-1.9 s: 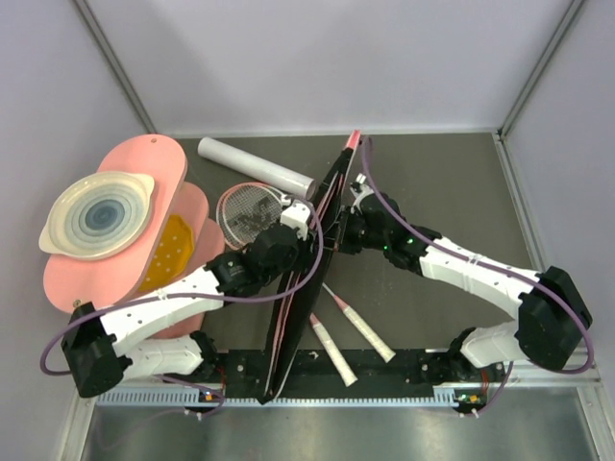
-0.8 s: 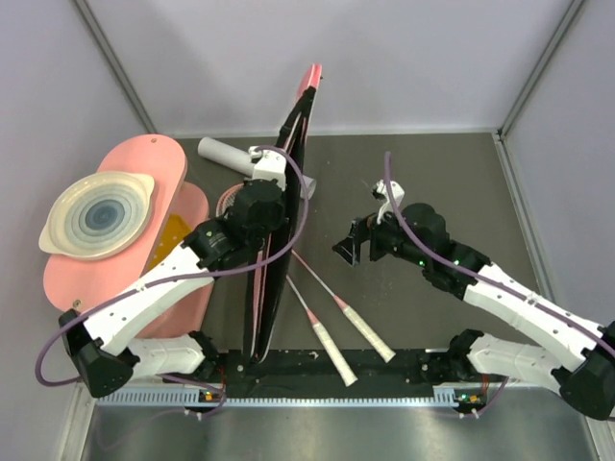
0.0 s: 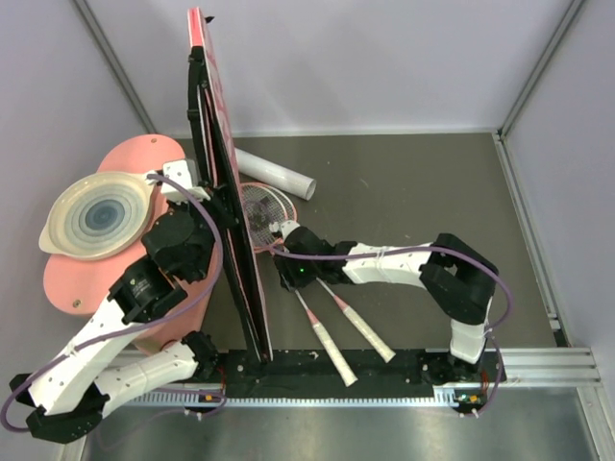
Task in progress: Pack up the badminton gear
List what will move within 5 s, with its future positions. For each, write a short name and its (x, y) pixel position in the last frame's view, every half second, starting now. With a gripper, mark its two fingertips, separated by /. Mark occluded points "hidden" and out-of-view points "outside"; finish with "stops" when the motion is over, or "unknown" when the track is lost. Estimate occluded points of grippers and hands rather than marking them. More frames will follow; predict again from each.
pink and black racket bag: (227, 188) (225, 194) (230, 194) (236, 194) (261, 203) (293, 217) (316, 204) (320, 203) stops
pink badminton racket: (286, 277) (286, 277) (311, 264) (335, 251) (360, 241) (363, 212) (354, 225) (352, 235) (351, 237) (346, 244) (339, 238)
robot's left gripper: (225, 184)/(226, 184) (227, 188)/(227, 188) (224, 189)/(225, 188) (231, 189)/(232, 188) (263, 191)/(264, 191) (291, 193)/(292, 193) (317, 188)/(318, 188) stops
robot's right gripper: (282, 284)/(293, 276) (284, 278)/(287, 276) (291, 274)/(291, 274) (319, 248)/(319, 248) (359, 234)/(359, 234) (357, 208)/(357, 208) (347, 217)/(347, 217) (345, 230)/(345, 230) (343, 224)/(343, 224) (338, 236)/(338, 236) (337, 241)/(337, 241)

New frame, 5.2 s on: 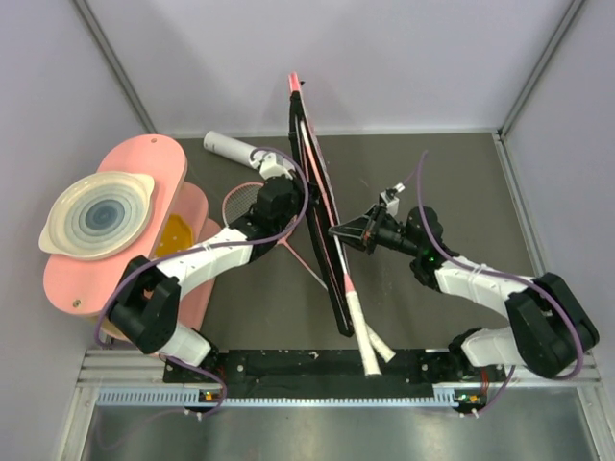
pink and black racket bag: (320, 207) (319, 209) (324, 211) (329, 214) (324, 225) (320, 232) (319, 236) (320, 240) (322, 245) (316, 241) (313, 247)
pink badminton racket: (336, 235) (324, 219) (323, 213) (327, 216) (323, 227) (320, 232) (320, 236) (323, 239) (327, 244) (317, 238) (311, 241)
robot's left gripper: (319, 188)/(319, 188) (315, 192)/(315, 192) (313, 197)/(314, 197) (318, 203)/(319, 203) (320, 206)/(321, 206) (319, 211)/(320, 210) (320, 212)/(321, 212) (320, 216)/(320, 215) (326, 220)/(326, 220) (311, 215)/(311, 215) (307, 218)/(307, 218)
robot's right gripper: (330, 230)/(330, 230) (317, 203)/(317, 203) (318, 198)/(318, 198) (319, 206)/(324, 207) (317, 226)/(323, 226) (320, 232)/(320, 232) (324, 219)/(324, 219) (330, 231)/(351, 228) (336, 229)/(347, 227) (333, 212)/(333, 212) (338, 216)/(338, 216)

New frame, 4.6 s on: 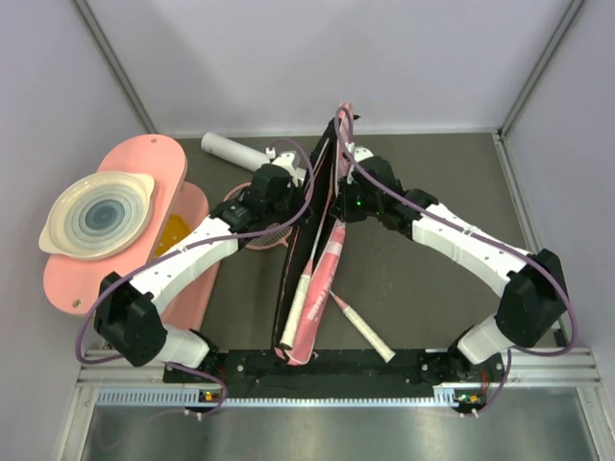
pink and black racket bag: (315, 240) (312, 249) (304, 253) (294, 249) (295, 248) (294, 248) (293, 246) (282, 236) (268, 224) (257, 220) (255, 223)
pink badminton racket: (316, 236) (309, 243) (302, 249) (299, 250) (299, 249) (297, 248) (294, 246) (283, 236) (269, 224) (257, 221) (255, 224)
robot's left gripper: (309, 213)/(310, 213) (304, 222)/(304, 222) (297, 217)/(298, 217) (296, 224)/(297, 224) (297, 222)/(298, 222) (296, 222)/(297, 222) (295, 221)/(295, 221) (285, 213)/(285, 213) (264, 201)/(264, 201) (253, 201)/(254, 201) (250, 203)/(251, 203)
robot's right gripper: (334, 210)/(334, 210) (339, 223)/(339, 223) (322, 222)/(328, 220) (305, 254)/(322, 249) (295, 286)/(296, 286) (289, 296)/(289, 296) (303, 263)/(314, 256) (346, 263)/(365, 257) (318, 277)/(330, 271) (310, 275)/(317, 271) (318, 274)/(318, 274)

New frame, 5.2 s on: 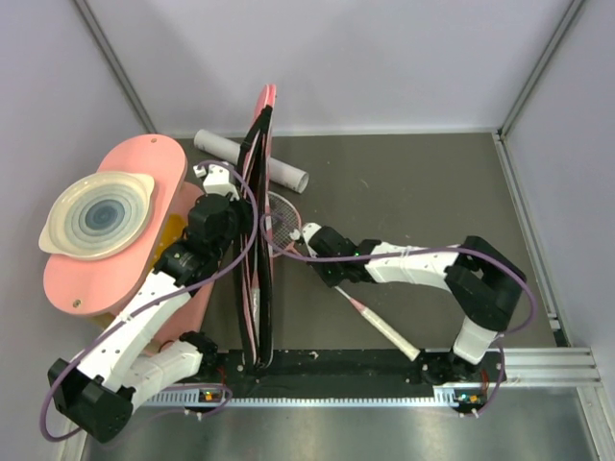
pink and black racket bag: (255, 225) (262, 223) (284, 224) (314, 220) (341, 218) (338, 219) (340, 219) (341, 219) (343, 219) (345, 221) (347, 225)
pink badminton racket: (255, 226) (262, 224) (284, 225) (315, 221) (342, 219) (339, 220) (341, 220) (342, 220) (344, 220) (346, 222) (347, 226)
pink badminton racket: (324, 272) (352, 253) (376, 231) (364, 240) (357, 251) (357, 245) (357, 254) (357, 253) (355, 262) (359, 271) (354, 251)
robot's left gripper: (250, 205)/(250, 205) (253, 204)/(253, 204) (289, 204)/(289, 204) (326, 200)/(326, 200) (337, 193)/(338, 193) (340, 197)/(341, 197) (341, 195)/(342, 195) (343, 197)/(343, 197) (344, 197)/(344, 197) (346, 198)/(347, 198) (346, 207)/(346, 206)
robot's right gripper: (324, 276)/(324, 276) (356, 255)/(356, 255) (370, 236)/(370, 236) (351, 239)/(351, 239) (353, 253)/(353, 253) (355, 249)/(355, 249) (355, 259)/(355, 259) (354, 254)/(354, 254) (352, 263)/(352, 263) (358, 273)/(358, 273) (352, 251)/(352, 251)

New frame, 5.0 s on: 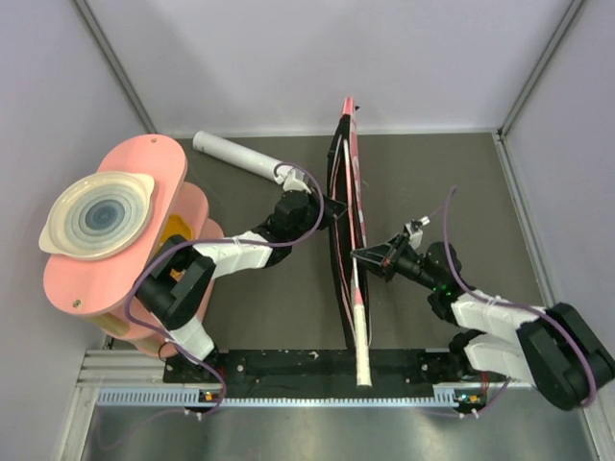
pink and black racket bag: (347, 225) (347, 233) (350, 235) (351, 237) (352, 239) (353, 238) (354, 240) (350, 244) (346, 246) (341, 251) (331, 263)
pink badminton racket: (347, 226) (345, 233) (348, 235) (349, 237) (350, 239) (352, 239) (353, 240) (348, 245) (344, 248) (338, 254) (332, 265)
pink badminton racket: (355, 252) (348, 239) (352, 236) (353, 240) (354, 243) (355, 242) (356, 242) (350, 246) (345, 248) (339, 254) (332, 265)
robot's left gripper: (346, 206)/(346, 206) (347, 212)/(347, 212) (344, 220)/(345, 220) (347, 221)/(347, 221) (348, 223)/(348, 223) (349, 224)/(349, 224) (347, 224)/(348, 224) (349, 229)/(350, 229) (350, 232)/(351, 233) (341, 233)/(357, 242) (351, 233)/(352, 233)
robot's right gripper: (352, 252)/(352, 252) (347, 227)/(347, 227) (351, 230)/(351, 230) (340, 254)/(347, 253) (344, 277)/(353, 275) (354, 273)/(355, 273) (346, 274)/(352, 274) (364, 203)/(385, 203) (363, 176)/(376, 184) (369, 189)/(369, 190) (365, 198)/(375, 209)

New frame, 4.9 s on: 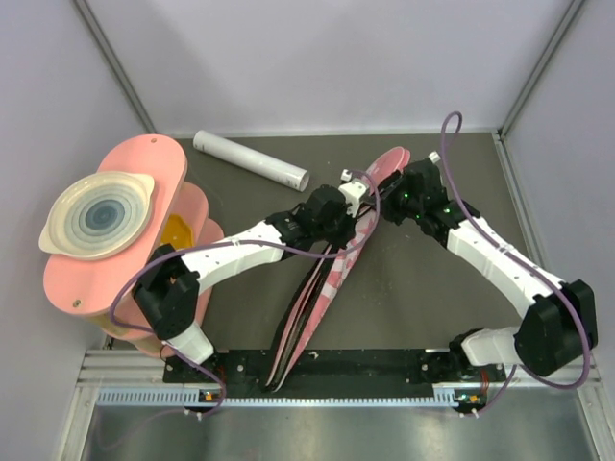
pink and black racket bag: (334, 263) (323, 262) (322, 261) (322, 264) (322, 263) (322, 263) (321, 262) (322, 264) (324, 267) (325, 270) (326, 272)
robot's left gripper: (351, 233)/(353, 234) (346, 237)/(346, 237) (350, 241)/(350, 241) (352, 244)/(352, 244) (352, 244)/(352, 244) (351, 242)/(351, 242) (351, 240)/(351, 240) (351, 242)/(351, 243) (353, 247)/(353, 247) stops
robot's right gripper: (368, 203)/(368, 203) (389, 196)/(411, 197) (393, 196)/(407, 202) (384, 214)/(391, 212) (386, 217)/(394, 215) (387, 212)/(393, 211) (391, 208)/(391, 208) (364, 227)/(364, 227) (350, 239)/(369, 231) (394, 205)/(415, 223) (396, 218)/(399, 222)

